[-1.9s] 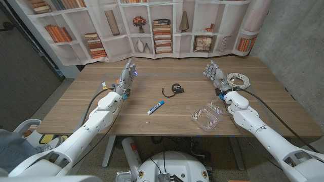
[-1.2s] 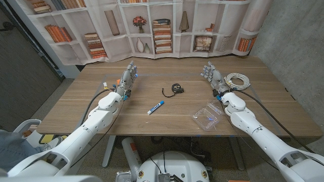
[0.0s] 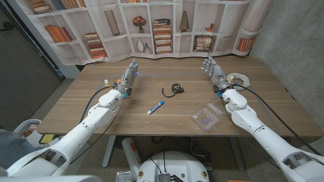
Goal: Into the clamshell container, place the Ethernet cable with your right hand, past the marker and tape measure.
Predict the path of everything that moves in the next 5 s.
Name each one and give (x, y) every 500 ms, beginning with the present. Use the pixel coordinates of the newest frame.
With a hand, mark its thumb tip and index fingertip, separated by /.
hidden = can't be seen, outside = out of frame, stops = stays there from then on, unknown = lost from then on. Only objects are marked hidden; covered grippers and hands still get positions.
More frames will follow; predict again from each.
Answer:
right robot hand: (208, 62)/(209, 56) (208, 61)/(209, 55) (208, 60)/(210, 54) (208, 59)/(210, 53) (209, 58)/(210, 52) (210, 59)/(209, 53) (212, 59)/(211, 54) (214, 60)/(212, 54) (217, 59)/(214, 54) (219, 58)/(217, 53) (220, 58)/(220, 52)

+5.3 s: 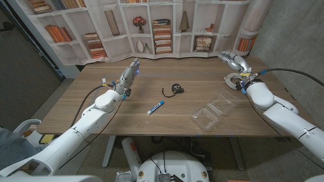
right robot hand: (220, 57)/(221, 52) (219, 58)/(221, 54) (218, 59)/(222, 55) (217, 62)/(221, 57) (217, 64)/(221, 59) (218, 67)/(222, 61) (220, 69)/(224, 63) (221, 70)/(225, 63) (223, 72)/(227, 65) (225, 74)/(230, 67) (225, 76)/(231, 68)

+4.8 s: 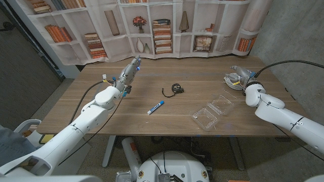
right robot hand: (225, 75)/(231, 67) (226, 77)/(232, 69) (226, 79)/(232, 71) (226, 81)/(232, 74) (227, 82)/(231, 77) (227, 83)/(231, 79) (228, 83)/(231, 80) (228, 84)/(231, 80) stops

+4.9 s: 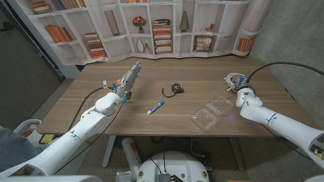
coiled white Ethernet cable: (237, 81) (236, 80) (236, 78) (236, 75) (236, 73) (235, 71) (234, 70) (234, 70) (234, 72) (234, 73) (233, 75)
right robot hand: (229, 85)/(232, 82) (229, 85)/(232, 82) (229, 83)/(231, 80) (229, 81)/(231, 77) (229, 79)/(231, 74) (229, 78)/(231, 73) (229, 77)/(231, 72) (229, 78)/(231, 72) (230, 80)/(232, 74) (230, 82)/(232, 76) (228, 84)/(230, 78)

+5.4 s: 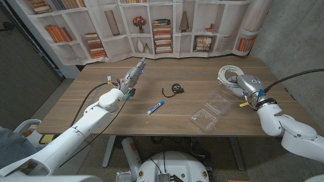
coiled white Ethernet cable: (231, 76) (228, 78) (228, 81) (228, 83) (227, 86) (226, 89) (225, 92) (223, 94) (222, 96) stops
right robot hand: (227, 85)/(229, 79) (226, 89)/(227, 82) (226, 92)/(226, 85) (226, 95)/(226, 88) (226, 98)/(225, 91) (224, 101)/(224, 94) (223, 103)/(223, 97) (222, 105)/(222, 98) (221, 107)/(221, 100) stops

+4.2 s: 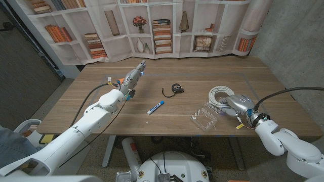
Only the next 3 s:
right robot hand: (220, 107)/(220, 101) (220, 108)/(220, 100) (220, 108)/(219, 99) (220, 108)/(218, 98) (222, 106)/(218, 94) (222, 100)/(219, 88) (222, 97)/(219, 85)

